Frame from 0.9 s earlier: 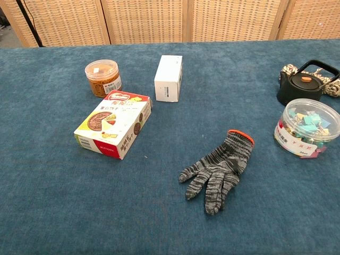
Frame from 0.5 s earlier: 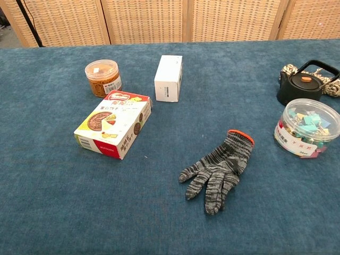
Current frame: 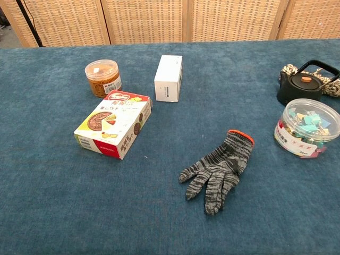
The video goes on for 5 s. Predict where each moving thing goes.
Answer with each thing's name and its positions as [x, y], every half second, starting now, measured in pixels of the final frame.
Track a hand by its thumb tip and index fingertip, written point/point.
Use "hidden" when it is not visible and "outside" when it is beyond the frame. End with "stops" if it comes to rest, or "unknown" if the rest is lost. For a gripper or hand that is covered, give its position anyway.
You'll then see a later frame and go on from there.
black teapot lid with orange knob: [305, 81] [305, 81] [305, 81] [305, 81] [305, 81] [305, 81] [305, 81] [305, 81] [304, 81] [306, 67] hidden
five-fingered robot hand: outside [319, 67]/[313, 55] [303, 76]/[298, 67] [303, 79]/[295, 71] [304, 80]/[297, 74] [307, 81]/[301, 75] [308, 83]/[303, 75] [307, 83]/[305, 76] [305, 81]/[303, 74] [308, 66]/[305, 59] outside

